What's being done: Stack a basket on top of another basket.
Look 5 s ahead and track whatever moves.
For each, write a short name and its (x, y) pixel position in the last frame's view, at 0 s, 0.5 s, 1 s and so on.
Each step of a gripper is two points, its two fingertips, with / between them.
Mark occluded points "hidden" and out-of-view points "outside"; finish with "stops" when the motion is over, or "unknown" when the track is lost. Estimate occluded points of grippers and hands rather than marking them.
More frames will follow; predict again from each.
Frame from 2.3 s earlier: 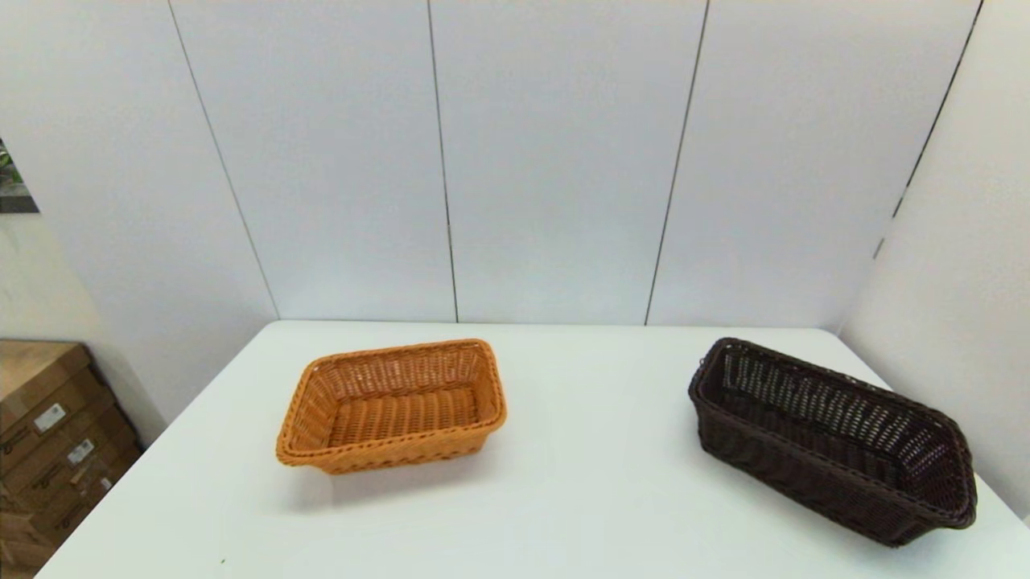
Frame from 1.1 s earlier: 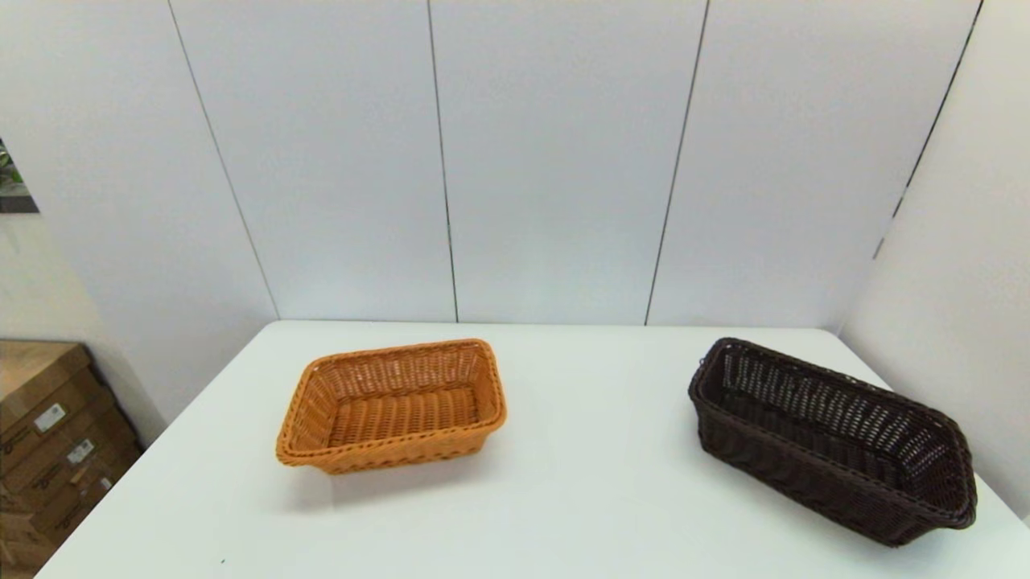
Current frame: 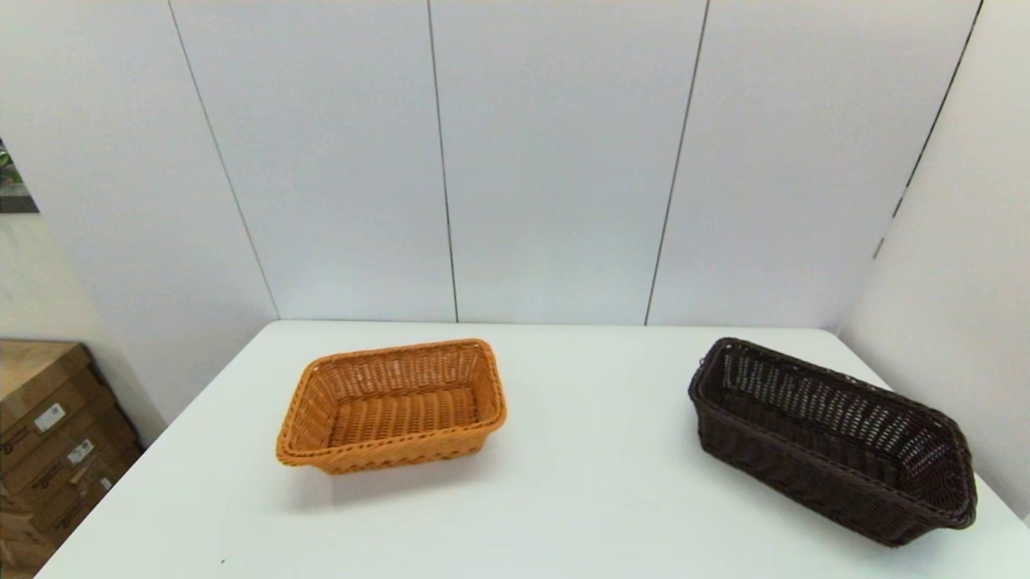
left gripper: outside outside outside (239, 413)/(150, 417) (278, 400)/(196, 414) (301, 407)/(223, 426) (317, 414)/(242, 435) (333, 421)/(261, 444) (342, 425)/(273, 449) (342, 426)/(277, 449) (324, 433)/(296, 443)

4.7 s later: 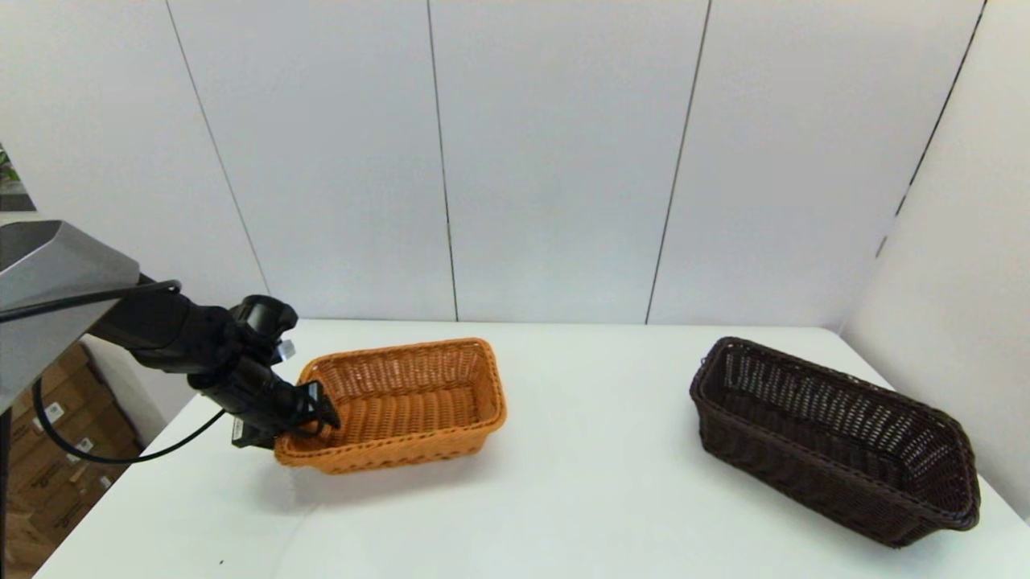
orange wicker basket: (394, 407) (395, 406) (399, 402) (421, 408) (442, 423) (464, 434) (490, 428) (511, 422) (517, 419) (533, 421) (542, 426)
left gripper: (340, 428)/(282, 447) (315, 436)/(303, 440) (320, 431)/(308, 436) (348, 415)/(337, 422) (368, 416)/(357, 422) (389, 419)/(377, 424) (411, 418)/(399, 424) (430, 417)/(418, 423) (437, 417)/(426, 423) (451, 419)/(440, 426) (459, 425)/(447, 431)

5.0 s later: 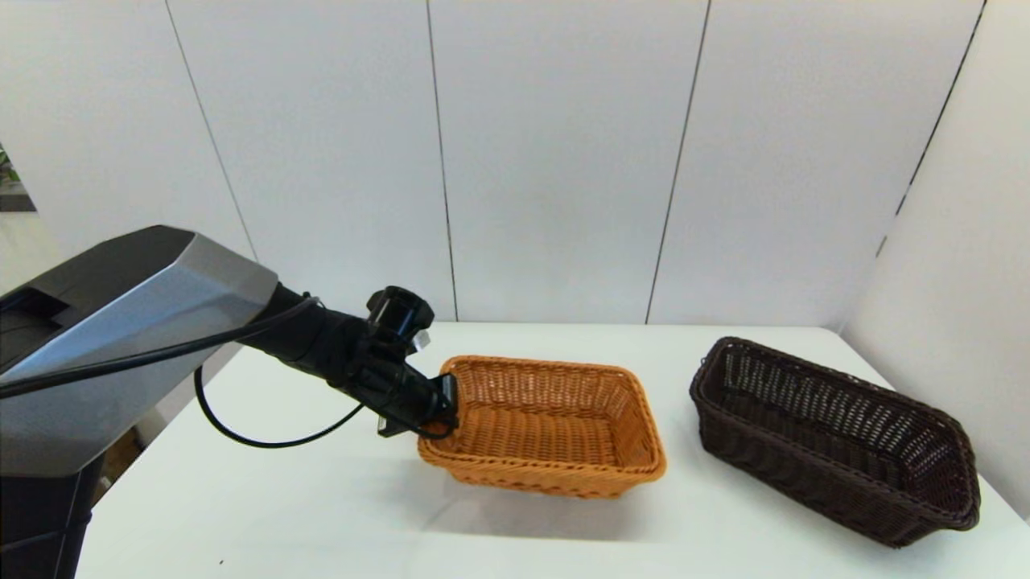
left gripper: (459, 425)/(447, 431) (457, 430)/(446, 436) (457, 433)/(446, 439) (458, 432)/(445, 439) (472, 426)/(431, 445) (433, 405)/(374, 416) (394, 383)/(316, 386) (350, 369)/(255, 362) (246, 455)/(149, 421) (165, 538)/(58, 492) (130, 573)/(13, 539)

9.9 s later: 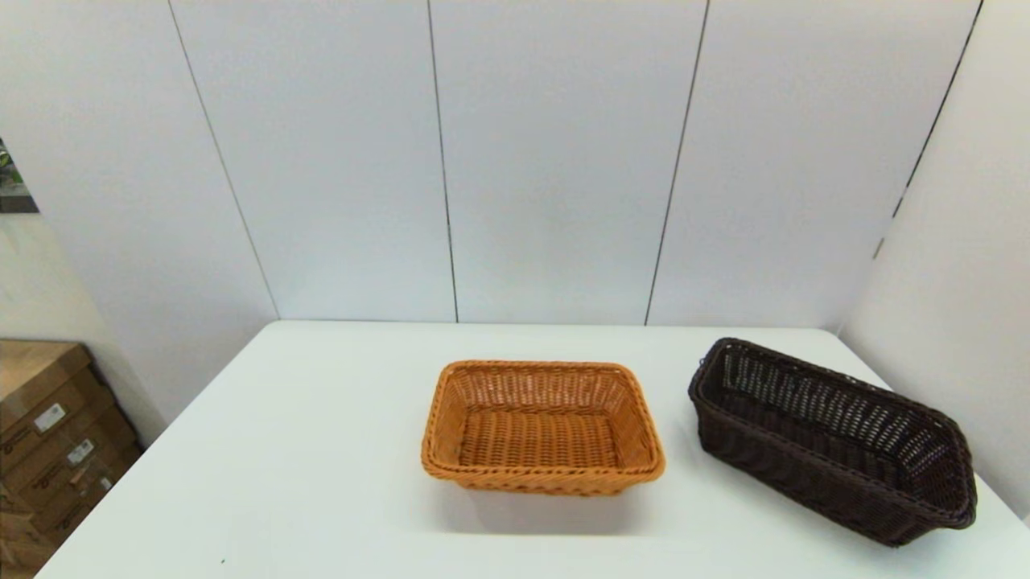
right gripper: outside outside (1020, 518)/(1028, 487) (906, 431)/(1008, 415) (859, 387)/(953, 387) (864, 379)/(953, 389) (872, 397)/(960, 413) (875, 409)/(961, 429) (886, 416)/(970, 440) (898, 427)/(981, 456) (892, 447)/(976, 482)

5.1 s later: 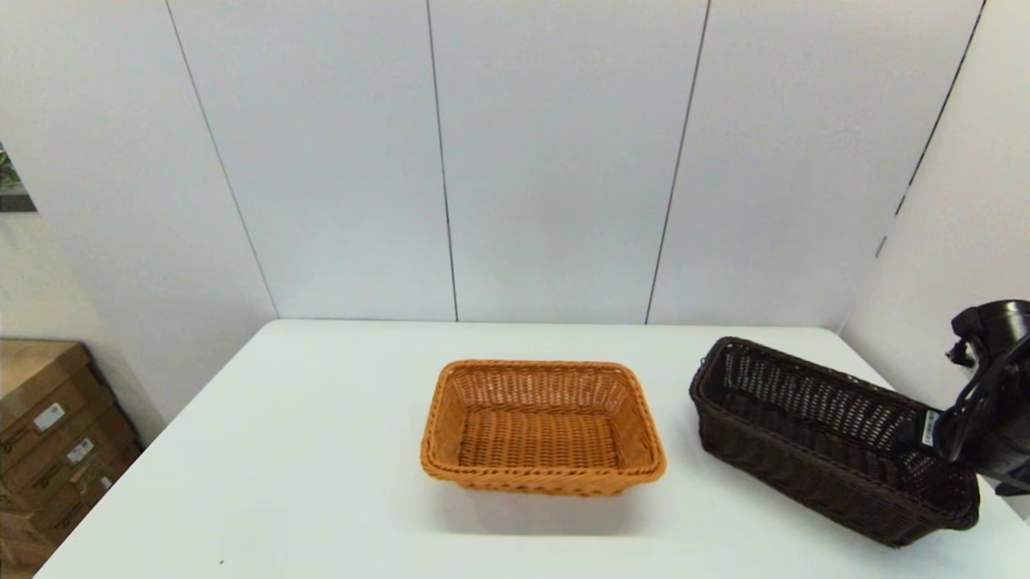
dark brown wicker basket: (832, 441) (832, 441) (832, 441) (832, 441) (832, 441) (829, 440) (826, 436) (831, 436) (843, 421) (857, 385) (843, 367)
right gripper: (890, 450)/(975, 486) (881, 468)/(983, 504) (888, 462)/(988, 501) (887, 465)/(990, 506) (897, 474)/(976, 506) (917, 481)/(948, 494) (924, 474)/(938, 482) (930, 458)/(944, 466) (943, 434)/(956, 442) (958, 401)/(971, 409) (945, 383)/(958, 391)

